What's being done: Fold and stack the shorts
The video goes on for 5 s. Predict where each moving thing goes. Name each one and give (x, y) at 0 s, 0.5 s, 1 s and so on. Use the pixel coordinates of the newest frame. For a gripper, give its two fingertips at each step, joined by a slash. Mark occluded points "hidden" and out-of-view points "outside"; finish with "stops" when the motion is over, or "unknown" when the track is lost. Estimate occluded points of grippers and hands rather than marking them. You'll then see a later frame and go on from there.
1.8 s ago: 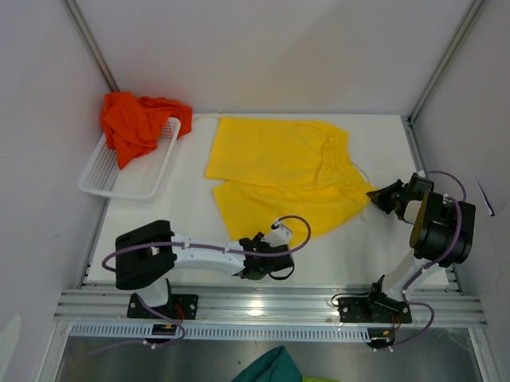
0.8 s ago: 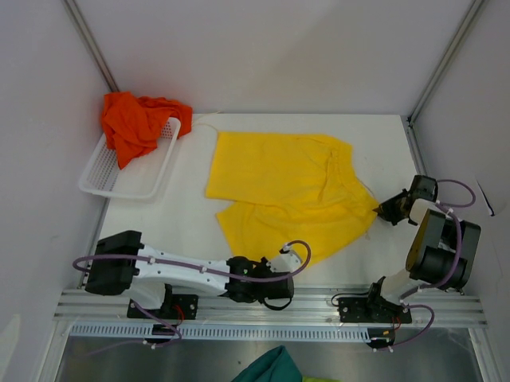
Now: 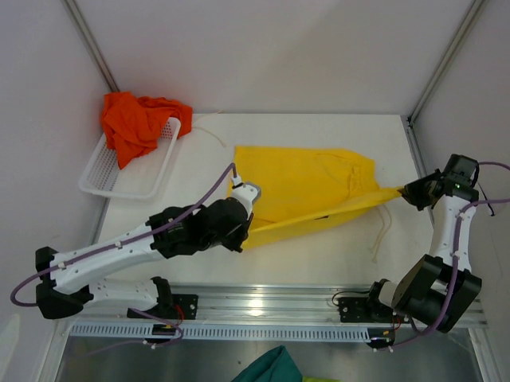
yellow shorts: (301, 192) (301, 184) (299, 168) (294, 156) (295, 169) (299, 196) (303, 206) (303, 202) (301, 198) (296, 194) (291, 193)
robot's left gripper: (246, 235)/(246, 235) (239, 183)/(239, 183) (241, 142)/(241, 142) (233, 135)/(233, 135) (230, 163)/(230, 163) (230, 170)/(230, 170) (237, 172)/(237, 172) (233, 165)/(233, 165) (231, 171)/(231, 171) (228, 178)/(228, 178) (222, 192)/(222, 192)
robot's right gripper: (401, 192)/(401, 192) (397, 172)/(397, 172) (391, 155)/(391, 155) (386, 140)/(386, 140) (387, 174)/(387, 174) (395, 192)/(395, 192) (399, 192)/(399, 192) (393, 181)/(393, 181) (382, 159)/(382, 159) (366, 145)/(366, 145) (350, 136)/(350, 136)

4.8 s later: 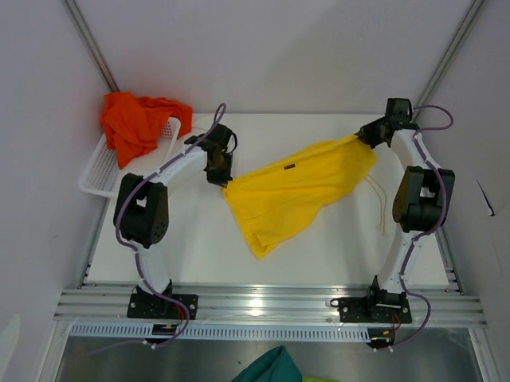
yellow shorts: (293, 193) (286, 194) (282, 194) (272, 208) (259, 212) (258, 211) (258, 211) (256, 209) (251, 200) (241, 182) (237, 181)
robot's left gripper: (225, 186)/(225, 186) (218, 195)/(218, 195) (213, 198)/(215, 198) (213, 186)/(213, 187) (203, 158)/(219, 160) (209, 164)/(230, 166) (266, 182)/(286, 189) (251, 195)/(269, 199) (249, 177)/(266, 180) (240, 180)/(257, 183) (276, 170)/(294, 177)
robot's right gripper: (358, 136)/(358, 136) (337, 134)/(337, 134) (329, 137)/(330, 138) (350, 180)/(350, 180) (334, 194)/(343, 205) (337, 179)/(352, 192) (339, 188)/(354, 196) (323, 197)/(340, 201) (302, 208)/(319, 209) (298, 201)/(321, 202) (297, 224)/(316, 224)

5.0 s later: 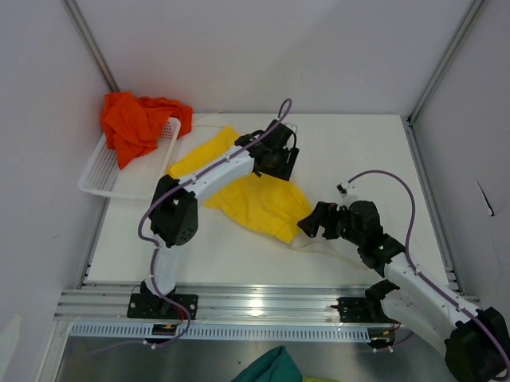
yellow shorts: (237, 181) (237, 181) (238, 181) (240, 181) (247, 174) (253, 170) (258, 167) (261, 167) stops
robot's left gripper: (269, 172)/(287, 177) (286, 197)/(301, 203) (289, 199)/(303, 205) (290, 198)/(305, 204) (291, 198)/(305, 204) (291, 197)/(305, 203) (291, 198)/(305, 203) (292, 197)/(306, 203) (276, 186)/(299, 191) (252, 186)/(277, 191) (220, 218)/(245, 218)
robot's right gripper: (298, 223)/(318, 222) (284, 233)/(300, 233) (281, 233)/(298, 237) (280, 228)/(298, 230) (269, 230)/(287, 227) (258, 231)/(278, 223) (249, 230)/(270, 218) (242, 237)/(258, 224) (262, 220)/(281, 215) (291, 225)/(311, 232) (281, 220)/(298, 228)

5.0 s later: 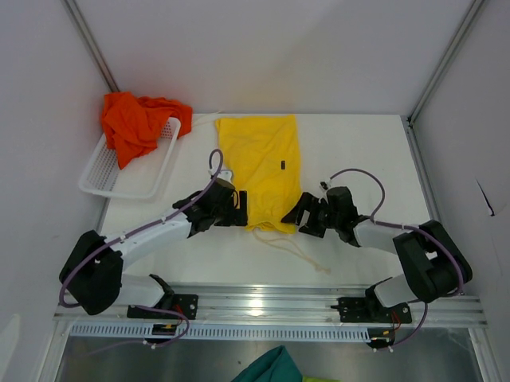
yellow shorts: (262, 169) (262, 168) (265, 167) (263, 164) (262, 162) (263, 161) (262, 161) (262, 161) (263, 159) (265, 157) (268, 157)
robot's left gripper: (220, 217)/(246, 217) (224, 221)/(249, 223) (223, 215)/(249, 217) (213, 216)/(239, 217) (222, 217)/(248, 223) (232, 206)/(258, 214) (239, 204)/(263, 214) (234, 200)/(259, 210) (234, 195)/(257, 207) (239, 188)/(259, 202) (235, 184)/(256, 195)
robot's right gripper: (282, 220)/(298, 229) (279, 217)/(292, 225) (286, 222)/(289, 224) (284, 218)/(285, 219) (279, 210)/(281, 212) (279, 211)/(280, 212) (275, 203)/(276, 205) (276, 202)/(276, 204) (276, 199)/(277, 201) (280, 197)/(281, 199) (290, 201)/(290, 202)

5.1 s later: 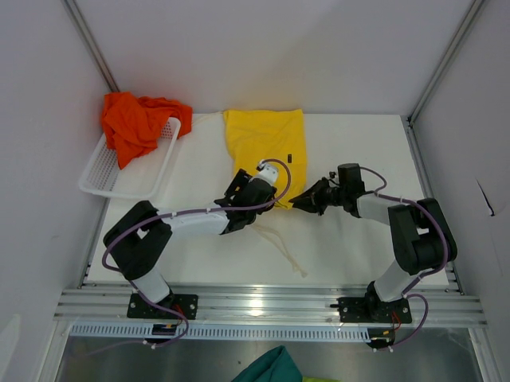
yellow shorts: (269, 157) (259, 159) (259, 160) (259, 160) (260, 161) (261, 161) (263, 162) stops
robot's left gripper: (236, 185)/(256, 195) (220, 196)/(231, 200) (222, 202)/(232, 206) (223, 203)/(233, 206) (224, 204)/(233, 207) (225, 203)/(236, 207) (225, 194)/(246, 202) (225, 191)/(245, 199) (218, 192)/(240, 195) (218, 206)/(240, 202) (217, 206)/(238, 201)
robot's right gripper: (290, 202)/(291, 204) (301, 206)/(301, 206) (278, 206)/(288, 225) (258, 205)/(265, 223) (256, 214)/(256, 215) (262, 213)/(262, 214) (264, 215)/(264, 216) (266, 213)/(266, 215) (273, 211)/(273, 212) (277, 213)/(277, 214) (281, 212)/(281, 213)

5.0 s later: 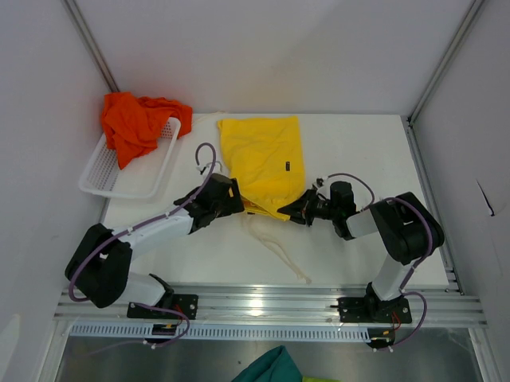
yellow shorts: (265, 164) (265, 163) (280, 160) (273, 167) (264, 172) (260, 173) stops
robot's left gripper: (217, 206)/(238, 201) (215, 208)/(236, 201) (190, 203)/(215, 195) (204, 192)/(230, 190) (230, 186)/(255, 190) (256, 195)/(280, 202) (247, 213)/(272, 214) (252, 221)/(275, 221) (252, 222)/(276, 222) (255, 223)/(279, 223) (264, 220)/(287, 221)
robot's right gripper: (280, 212)/(280, 213) (282, 211)/(282, 212) (298, 212)/(299, 213) (298, 213)/(299, 214) (299, 231)/(300, 232) (312, 180)/(334, 189) (312, 216)/(329, 233) (298, 221)/(310, 240) (297, 212)/(306, 231) (294, 210)/(301, 228) (294, 205)/(298, 219)

